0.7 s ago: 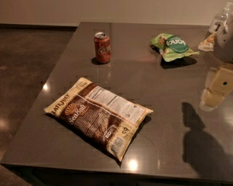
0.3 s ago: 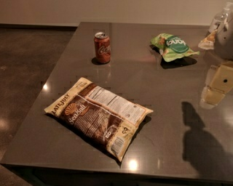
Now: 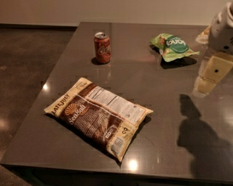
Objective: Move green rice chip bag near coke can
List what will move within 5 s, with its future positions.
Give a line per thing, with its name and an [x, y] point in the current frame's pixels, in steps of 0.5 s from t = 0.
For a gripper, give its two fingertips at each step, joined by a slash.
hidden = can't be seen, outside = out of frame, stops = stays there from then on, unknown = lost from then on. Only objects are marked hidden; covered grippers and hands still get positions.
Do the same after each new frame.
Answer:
green rice chip bag: [173, 47] [173, 47] [173, 47] [173, 47] [173, 47] [173, 47] [173, 47] [173, 47] [173, 48] [173, 48] [168, 48]
robot gripper: [198, 95]/[197, 40] [184, 79]/[196, 34] [174, 68]/[192, 31] [166, 59]/[188, 30] [162, 55]/[185, 29] [159, 53]/[183, 29] [158, 50]/[182, 29] [159, 51]/[179, 34] [160, 52]/[176, 38] [162, 53]/[172, 44] [160, 52]/[166, 47]

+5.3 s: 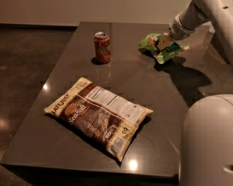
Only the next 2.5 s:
green rice chip bag: [163, 48] [154, 49] [144, 51] [138, 53] [137, 55] [136, 56]
robot gripper: [157, 52]/[162, 47] [149, 53]/[154, 48] [142, 55]/[146, 50] [136, 56]/[140, 51] [134, 57]/[139, 51] [133, 57]/[138, 52]

